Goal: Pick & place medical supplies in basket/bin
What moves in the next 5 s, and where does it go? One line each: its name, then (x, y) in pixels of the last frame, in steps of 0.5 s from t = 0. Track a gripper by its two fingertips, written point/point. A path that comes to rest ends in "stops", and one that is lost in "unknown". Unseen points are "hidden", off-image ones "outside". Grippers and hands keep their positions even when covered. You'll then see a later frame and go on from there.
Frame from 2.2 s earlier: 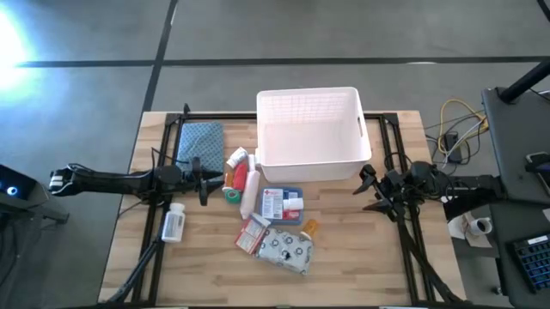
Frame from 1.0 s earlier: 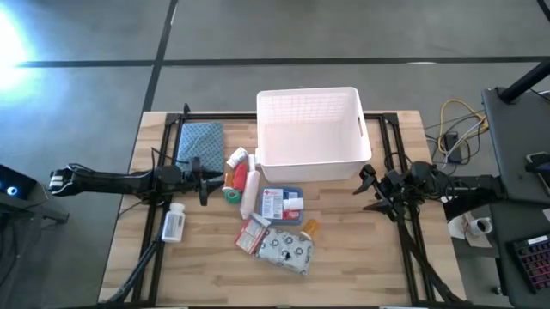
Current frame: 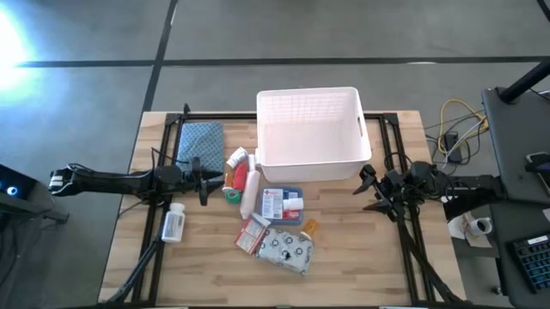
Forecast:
small white bottle: hidden hidden (383, 202) (383, 202) (383, 202) (383, 202) hidden hidden hidden (302, 167) (295, 117)
robot's right gripper: (363, 208)/(354, 195) (363, 208)/(354, 195) (353, 197)/(347, 192) (344, 205)/(344, 208) (362, 200)/(376, 202) (374, 201)/(386, 203) (382, 204)/(393, 208) (380, 204)/(390, 208) (353, 206)/(363, 206) (294, 177)/(300, 171) (315, 123)/(325, 117)

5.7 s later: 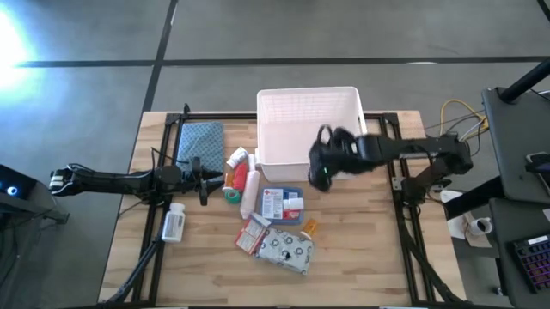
small white bottle: (293, 204) hidden hidden hidden (294, 163) (296, 140) (298, 121) stops
robot's left gripper: (223, 176)/(226, 183) (223, 176)/(226, 183) (223, 176)/(226, 183) (223, 176)/(226, 183) (223, 176)/(226, 183) (222, 172)/(225, 178) (220, 157)/(224, 163) (222, 151)/(229, 157) (233, 144)/(240, 151) (233, 152)/(241, 161) (234, 142)/(239, 146)
robot's right gripper: (314, 170)/(322, 152) (302, 214)/(302, 196) (289, 216)/(289, 200) (296, 213)/(298, 203) (295, 168)/(301, 160) (305, 128)/(318, 122) (301, 135)/(312, 127) (316, 129)/(328, 120) (332, 135)/(349, 125) (331, 134)/(350, 123) (332, 131)/(350, 121)

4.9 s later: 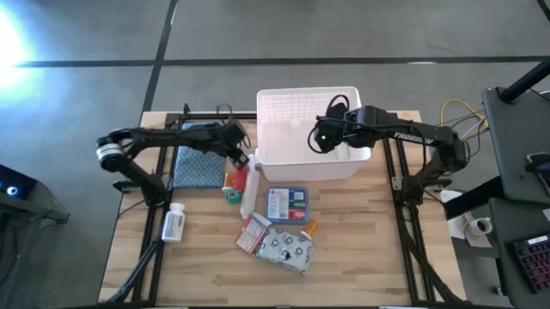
white bottle with blue label: (237, 150) (264, 106) (270, 115) (279, 127) (285, 136) stops
red bandage roll: (241, 176) (241, 176) (241, 176) (242, 176) (243, 175) (244, 168) (245, 162) (276, 129) (290, 135) (291, 148) (291, 148)
robot's left gripper: (235, 148)/(239, 153) (260, 109)/(264, 114) (275, 111)/(284, 127) (222, 146)/(235, 156) (232, 171)/(244, 176) (234, 175)/(241, 178) (235, 165)/(238, 167) (276, 104)/(280, 108) (246, 120)/(256, 135) (210, 163)/(225, 171) (222, 185)/(236, 187)
robot's right gripper: (331, 131)/(350, 121) (333, 128)/(351, 116) (349, 120)/(370, 109) (349, 118)/(369, 107) (347, 119)/(366, 107) (347, 119)/(366, 106) (348, 118)/(367, 105) (349, 118)/(368, 104) (350, 117)/(369, 103) (349, 112)/(368, 99) (347, 110)/(366, 98)

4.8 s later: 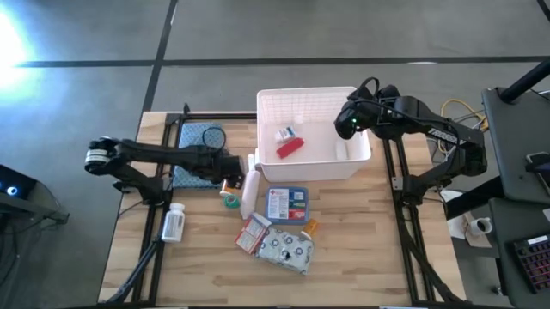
orange pill bottle: (228, 186) (239, 161) (251, 136) (265, 122) (290, 152) hidden hidden hidden hidden hidden hidden
orange pill bottle: (309, 229) (309, 229) (309, 229) (309, 229) (309, 229) (309, 229) (309, 229) hidden hidden hidden (326, 152)
robot's left gripper: (218, 177)/(232, 181) (222, 187)/(235, 189) (247, 163)/(253, 165) (269, 107)/(276, 112) (283, 115)/(294, 127) (254, 116)/(263, 134) (229, 129)/(239, 144) (216, 139)/(224, 153) (209, 139)/(217, 153) (210, 141)/(218, 155) (216, 144)/(224, 158)
robot's right gripper: (347, 111)/(367, 98) (346, 110)/(366, 98) (346, 109)/(366, 97) (346, 109)/(366, 98) (347, 117)/(365, 104) (340, 167)/(349, 148) (333, 222)/(330, 200) (319, 241)/(314, 222) (315, 242)/(311, 224) (319, 235)/(320, 227) (315, 183)/(321, 179)

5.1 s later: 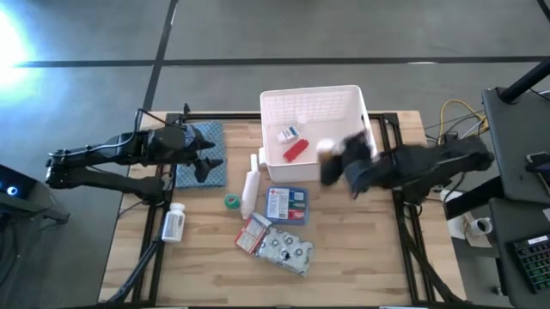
orange pill bottle: (326, 152) (326, 134) (315, 150) stops
green tape roll: (232, 202) (232, 202) (232, 202) (232, 202) (233, 202) (235, 201) hidden (275, 117) (287, 119) (276, 127) (278, 128)
robot's left gripper: (216, 145)/(224, 160) (200, 163)/(211, 175) (206, 174)/(215, 187) (227, 187)/(228, 204) (232, 191)/(233, 208) (237, 195)/(238, 204) (236, 169)/(237, 172) (280, 104)/(283, 108) (281, 91)/(290, 107) (228, 127)/(240, 140) (246, 150)/(258, 154)
robot's right gripper: (322, 153)/(328, 151) (319, 128)/(332, 123) (313, 128)/(326, 112) (315, 126)/(326, 109) (315, 126)/(327, 109) (316, 125)/(327, 108) (316, 124)/(328, 108) (329, 105)/(345, 90) (347, 125)/(362, 112) (337, 151)/(350, 138) (341, 143)/(355, 131)

